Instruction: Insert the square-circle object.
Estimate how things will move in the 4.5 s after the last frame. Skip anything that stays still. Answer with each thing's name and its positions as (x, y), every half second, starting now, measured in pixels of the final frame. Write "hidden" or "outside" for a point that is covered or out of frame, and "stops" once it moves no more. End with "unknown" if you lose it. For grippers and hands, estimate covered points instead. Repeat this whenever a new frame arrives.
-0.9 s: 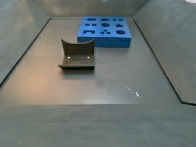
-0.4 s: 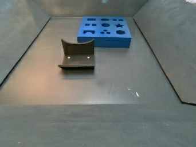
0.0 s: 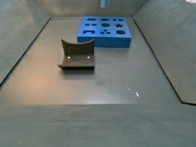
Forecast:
light blue square-circle peg: (105, 3) (105, 5) (108, 5) (115, 7) (122, 7) (122, 8) (120, 8) (119, 9) stops

